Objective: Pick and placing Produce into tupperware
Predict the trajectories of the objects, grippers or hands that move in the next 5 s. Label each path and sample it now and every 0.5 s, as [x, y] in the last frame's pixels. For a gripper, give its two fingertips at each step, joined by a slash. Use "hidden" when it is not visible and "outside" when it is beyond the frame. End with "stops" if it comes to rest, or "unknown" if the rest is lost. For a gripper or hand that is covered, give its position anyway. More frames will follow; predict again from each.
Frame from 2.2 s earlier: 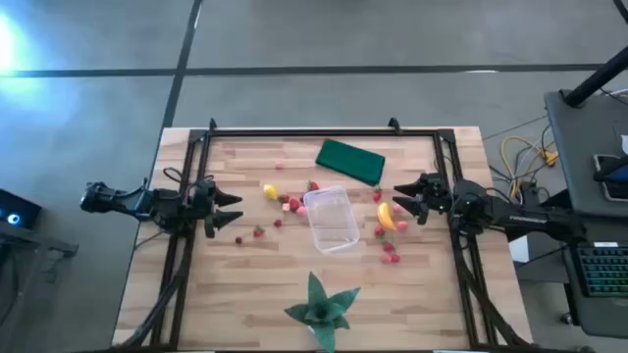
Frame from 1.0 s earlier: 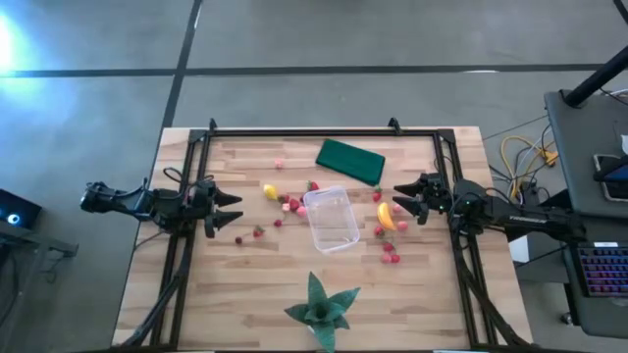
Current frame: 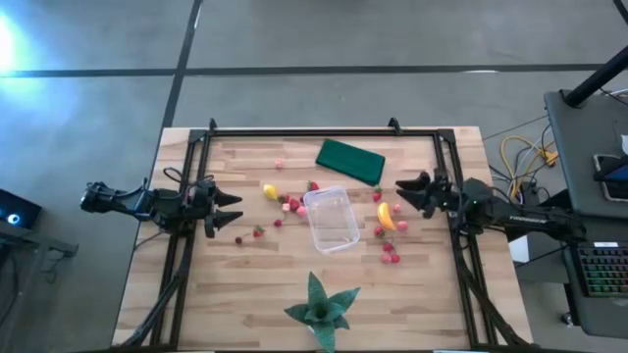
robot's right gripper: [397, 188]/[396, 182] [406, 172]/[400, 175] [413, 158]/[421, 161] [408, 198]/[423, 196] [397, 211]/[410, 209] [392, 212]/[404, 210] [393, 208]/[400, 207] [381, 203]/[385, 202] [343, 206]/[346, 203] [323, 205]/[332, 194] [313, 193]/[324, 179]

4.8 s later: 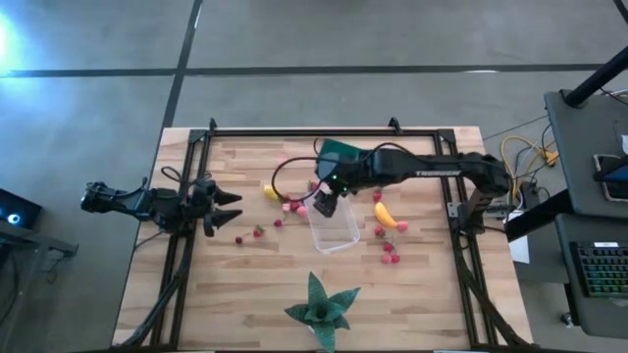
robot's left gripper: [243, 198]/[245, 211] [223, 160]/[221, 169] [233, 154]/[244, 166] [266, 152]/[277, 160] [275, 155]/[277, 169] [275, 159]/[277, 173] [278, 157]/[279, 171] [279, 160]/[279, 168] [280, 162]/[280, 168] [279, 163]/[279, 168] [291, 168]/[291, 172]
robot's right gripper: [317, 197]/[326, 182] [312, 193]/[323, 180] [335, 161]/[348, 148] [354, 145]/[368, 132] [367, 160]/[381, 147] [366, 167]/[379, 152] [372, 170]/[385, 158] stops

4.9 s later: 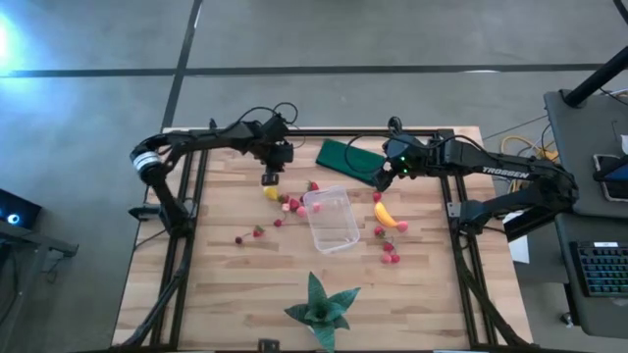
pink fruit cube: hidden [305, 201] [326, 212] [336, 213] stops
red strawberry: [377, 194] [377, 194] [377, 194] [377, 194] [377, 194] [377, 195] [377, 195] hidden hidden hidden [319, 209]
robot's left gripper: [286, 167]/[285, 170] [307, 203]/[305, 206] [328, 206]/[323, 215] [308, 193]/[305, 208] [281, 183]/[282, 198] [268, 184]/[270, 199] [268, 184]/[270, 199] [268, 184]/[270, 199] [262, 186]/[263, 200] [259, 190]/[260, 204] [271, 188]/[265, 202]
robot's right gripper: [372, 171]/[386, 161] [373, 172]/[386, 162] [372, 179]/[384, 168] [370, 181]/[383, 172] [375, 200]/[392, 194] [370, 201]/[384, 197] [371, 199]/[382, 196] [373, 199]/[379, 197] [351, 195]/[357, 192] [328, 201]/[338, 193] [332, 190]/[346, 180]

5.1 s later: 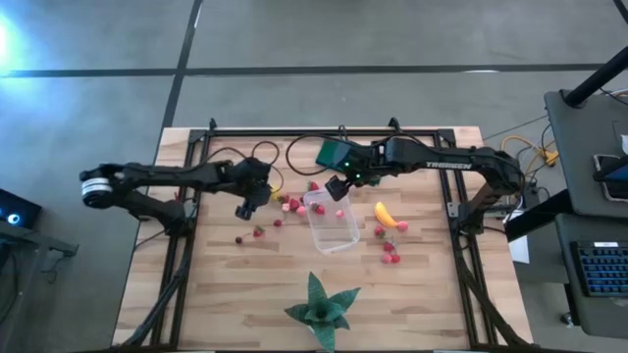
red strawberry: [319, 209] [319, 209] [319, 209] [319, 209] [319, 209] [319, 209] [326, 205] [333, 202] stops
yellow lemon: [270, 191] [270, 191] [270, 191] [275, 193] [299, 198] [322, 202] [320, 214] [318, 226] stops
robot's left gripper: [272, 188]/[267, 202] [276, 186]/[271, 199] [274, 186]/[270, 196] [274, 183]/[271, 194] [306, 162]/[304, 175] [324, 194]/[320, 208] [314, 177]/[312, 196] [280, 161]/[282, 181] [271, 166]/[274, 185] stops
robot's right gripper: [333, 187]/[347, 177] [334, 188]/[348, 177] [336, 187]/[350, 176] [337, 187]/[350, 175] [346, 168]/[360, 157] [354, 169]/[370, 159] [362, 180]/[378, 171] [381, 216]/[398, 207] [381, 222]/[398, 216] [376, 218]/[393, 213] [374, 221]/[389, 214]

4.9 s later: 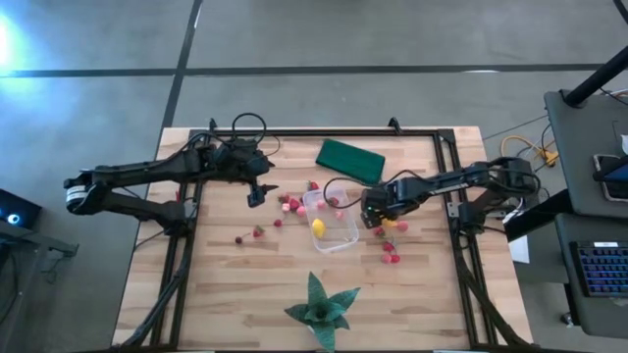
yellow banana: [385, 216] [385, 216] [384, 216] [373, 210] [359, 196] [339, 203] [332, 218] stops
robot's left gripper: [274, 166]/[277, 184] [274, 166]/[278, 184] [275, 166]/[278, 185] [274, 167]/[277, 185] [271, 170]/[274, 189] [267, 173]/[270, 191] [262, 179]/[264, 197] [272, 175]/[272, 194] [297, 179]/[294, 196] [312, 177]/[308, 189] [315, 182]/[311, 193]
robot's right gripper: [375, 220]/[391, 213] [372, 219]/[384, 213] [375, 219]/[384, 215] [363, 215]/[372, 211] [346, 195]/[355, 191] [323, 204]/[331, 199] [319, 201]/[333, 193] [313, 182]/[329, 174] [332, 165]/[348, 157] [346, 166]/[363, 158] [348, 167]/[365, 158]

